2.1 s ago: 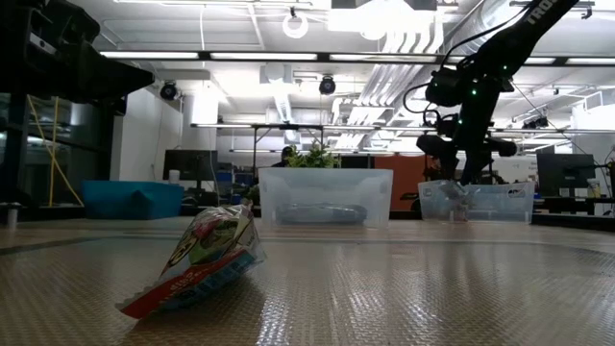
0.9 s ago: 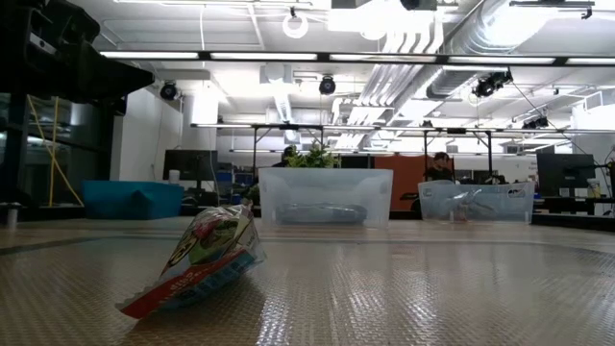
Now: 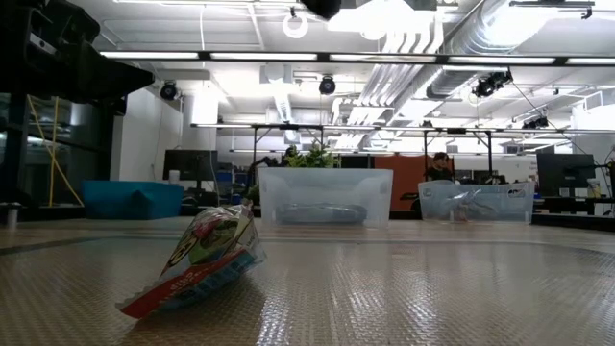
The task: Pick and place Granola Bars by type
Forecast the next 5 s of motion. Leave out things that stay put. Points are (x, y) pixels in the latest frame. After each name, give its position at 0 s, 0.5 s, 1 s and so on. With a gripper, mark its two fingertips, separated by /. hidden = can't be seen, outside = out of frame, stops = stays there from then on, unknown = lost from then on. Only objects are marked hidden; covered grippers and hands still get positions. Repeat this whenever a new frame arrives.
colorful wrapped granola bar: (202, 261) (202, 261) (202, 261) (202, 261) (202, 261) (202, 261) (202, 261) (202, 261) (201, 261) (197, 261) (188, 259)
robot's right gripper: outside (236, 54)/(269, 94) (252, 78)/(296, 110) (250, 147)/(304, 177) (205, 179)/(281, 217) (183, 183)/(259, 222) (186, 196)/(261, 232) (196, 201)/(254, 228) (206, 206)/(246, 224) (216, 211)/(236, 220) (221, 213)/(222, 213)

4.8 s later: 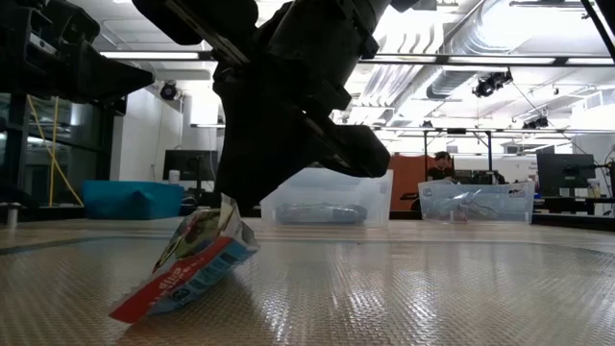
colorful wrapped granola bar: (192, 261) (182, 255) (188, 80) hidden hidden hidden (432, 78) (440, 116) (446, 160) (452, 177) (469, 193)
robot's right gripper: (222, 213)/(224, 214) (205, 201)/(205, 201) (198, 82)/(198, 82) outside outside outside (401, 25)/(401, 25) (431, 91)/(431, 91) (438, 145)/(438, 145) (431, 156)/(431, 156) (461, 172)/(461, 172)

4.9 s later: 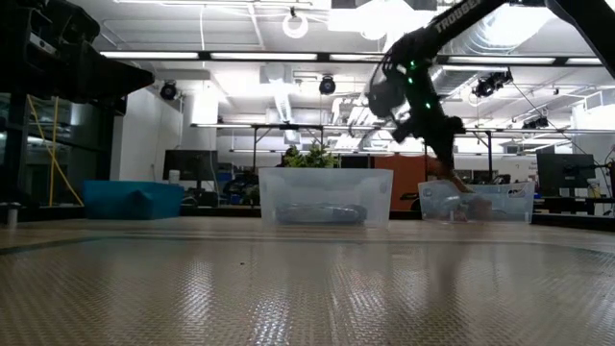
colorful wrapped granola bar: (465, 191) (486, 202) stops
robot's right gripper: (448, 164)/(448, 164) (482, 191)/(482, 191) (483, 190)/(481, 189) (482, 174)/(477, 166) (442, 115)/(446, 116) outside (456, 10)/(456, 10) (465, 24)/(465, 24) (488, 4)/(488, 4) outside outside

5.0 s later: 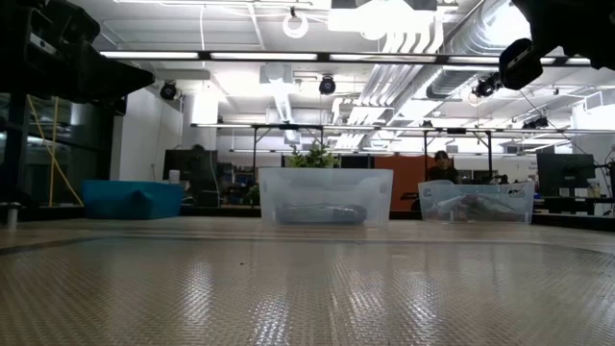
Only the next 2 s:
robot's right gripper: outside (502, 23)/(502, 23) (488, 108)/(488, 108) (483, 113)/(483, 113) (483, 113)/(483, 113)

